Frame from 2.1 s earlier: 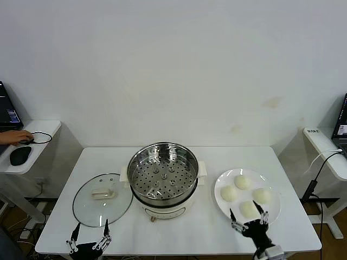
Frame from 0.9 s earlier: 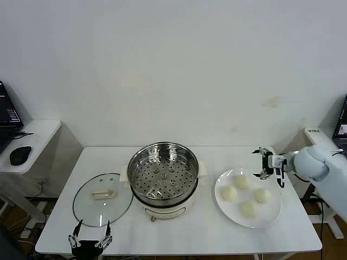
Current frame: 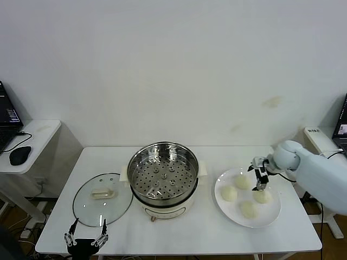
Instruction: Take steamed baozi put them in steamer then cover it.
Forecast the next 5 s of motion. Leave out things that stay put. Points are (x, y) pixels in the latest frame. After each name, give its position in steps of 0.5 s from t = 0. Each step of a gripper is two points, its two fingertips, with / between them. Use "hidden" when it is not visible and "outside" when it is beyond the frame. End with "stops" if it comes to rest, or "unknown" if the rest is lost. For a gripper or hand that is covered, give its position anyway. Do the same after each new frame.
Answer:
white baozi: (242, 182) (242, 182) (242, 182) (242, 179) (236, 151) (200, 151) (165, 151) (160, 156) stops
black laptop: (5, 121) (5, 128) (5, 135) (3, 136) (1, 128) hidden hidden hidden hidden hidden hidden
robot's left gripper: (77, 219)/(104, 219) (76, 217)/(102, 218) (74, 216)/(101, 217) (74, 215)/(101, 216) (74, 214)/(101, 214) (69, 213)/(97, 213) (64, 212)/(92, 212) (63, 212)/(91, 212) (62, 212)/(90, 211) (65, 209)/(93, 209) (68, 208)/(96, 209)
robot's right gripper: (247, 173)/(251, 191) (243, 174)/(247, 191) (242, 176)/(245, 189) (243, 171)/(245, 183) (228, 140)/(232, 153) (185, 135)/(192, 147) (158, 149)/(169, 158) (155, 155)/(168, 161) (153, 150)/(171, 157) (178, 138)/(191, 154) (224, 154)/(234, 173)

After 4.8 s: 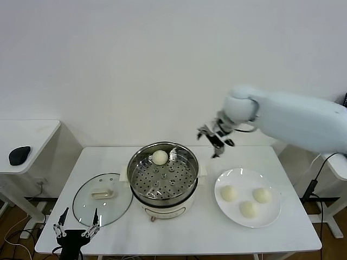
white baozi: (229, 193) (229, 193) (229, 193) (229, 193) (226, 187) (218, 171) (211, 155) (190, 148) (163, 164) (150, 170) (146, 172)
robot's left gripper: (67, 208)/(95, 209) (68, 211)/(96, 211) (64, 212)/(92, 212) (59, 214)/(88, 213) (60, 214)/(88, 214) (60, 214)/(88, 213) (61, 212)/(89, 212) (56, 211)/(85, 210) (53, 211)/(82, 209) stops
robot's right gripper: (208, 145)/(220, 164) (235, 167)/(244, 187) (235, 180)/(243, 199) (228, 184)/(234, 203) (227, 187)/(231, 201) (230, 180)/(233, 192) (221, 150)/(224, 162) (186, 145)/(189, 158) (162, 161)/(164, 174) (150, 167)/(151, 180) (147, 164)/(148, 182)

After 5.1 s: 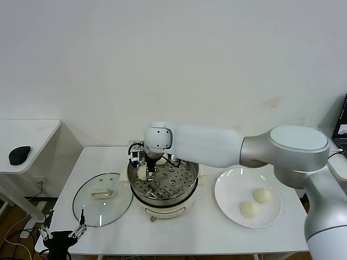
white baozi: (249, 209) (249, 209) (249, 209) (249, 209) (250, 209) (250, 206) (245, 193) (241, 180) (229, 164) (190, 156) (166, 172)
robot's left gripper: (52, 211)/(81, 209) (54, 209)/(83, 208) (61, 209)/(89, 208) (64, 211)/(92, 211) (64, 213)/(91, 214) (63, 214)/(91, 214) (63, 214)/(90, 214) (64, 213)/(91, 213) (64, 212)/(91, 212) (54, 214)/(83, 212) (51, 214)/(80, 212)
robot's right gripper: (148, 161)/(149, 180) (173, 148)/(178, 168) (225, 158)/(233, 179) (248, 181)/(256, 203) (253, 197)/(259, 218) (252, 202)/(255, 221) (249, 202)/(251, 217) (249, 195)/(250, 208) (229, 155)/(231, 168) (181, 151)/(187, 165) (161, 168)/(171, 178)

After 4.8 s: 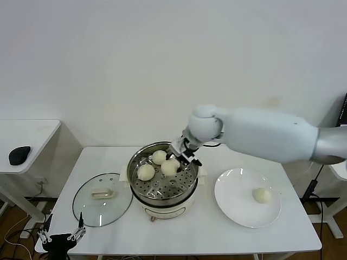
white baozi: (170, 167) (160, 179) (162, 185) stops
white baozi: (262, 196) (262, 196) (262, 196) (262, 196) (262, 196) (262, 196) (262, 196) (262, 196) (262, 195) (262, 194) (262, 185)
robot's left gripper: (51, 215)/(80, 212) (51, 215)/(80, 212) (50, 216)/(79, 213) (49, 213)/(78, 211) (52, 209)/(81, 209) (61, 209)/(89, 210) (61, 214)/(89, 214) (56, 214)/(84, 214) (57, 214)/(85, 214) stops
robot's right gripper: (167, 163)/(176, 174) (156, 177)/(169, 184) (157, 186)/(171, 191) (156, 174)/(177, 182) (203, 147)/(215, 165) (248, 170)/(257, 190) (264, 178)/(272, 197) (262, 183)/(268, 202) (261, 186)/(266, 203) (262, 191)/(265, 202) (262, 181)/(265, 192)

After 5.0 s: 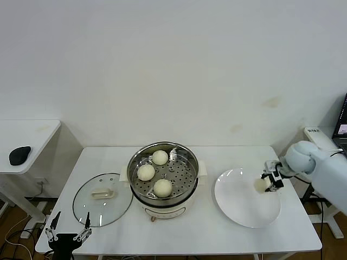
white baozi: (262, 185) (234, 150) (190, 146) (180, 159) (178, 167) (180, 170) stops
robot's left gripper: (58, 212)/(87, 213) (60, 210)/(89, 211) (56, 210)/(85, 211) (53, 210)/(83, 210) (53, 209)/(82, 209) (53, 209)/(82, 209) (57, 208)/(85, 208) (62, 206)/(90, 205) (65, 204)/(92, 207) (75, 196)/(89, 209) (88, 190)/(93, 204)
robot's right gripper: (262, 181)/(265, 192) (234, 146)/(237, 159) (192, 140)/(194, 153) (177, 155)/(178, 167) (180, 162)/(181, 174) (181, 158)/(182, 176) (182, 146)/(179, 167) (197, 137)/(184, 155) (235, 156)/(215, 166) (277, 180)/(254, 183) (296, 195)/(272, 195)

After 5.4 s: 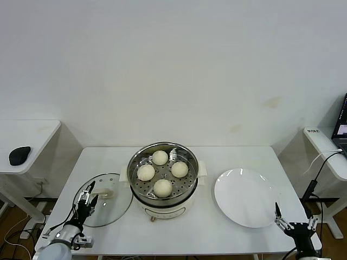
glass lid with cream handle: (103, 200) (103, 200) (103, 200) (101, 200) (91, 195) (77, 186) (80, 172) (108, 164) (143, 161) (161, 166) (163, 169)
robot's left gripper: (94, 182)/(97, 196) (95, 177)/(100, 190) (96, 175)/(101, 187) (97, 181)/(99, 185) (90, 178)/(91, 179) (67, 169)/(68, 171) (68, 151)/(69, 152) (95, 141)/(96, 143) (132, 138)/(132, 140) (157, 144)/(158, 145) (160, 148)/(160, 150)
robot's right gripper: (305, 203)/(279, 202) (307, 208)/(281, 206) (305, 209)/(279, 207) (302, 209)/(276, 208) (295, 207)/(270, 207) (291, 206)/(265, 207) (288, 205)/(263, 207) (283, 206)/(259, 208) (280, 206)/(255, 209) stops

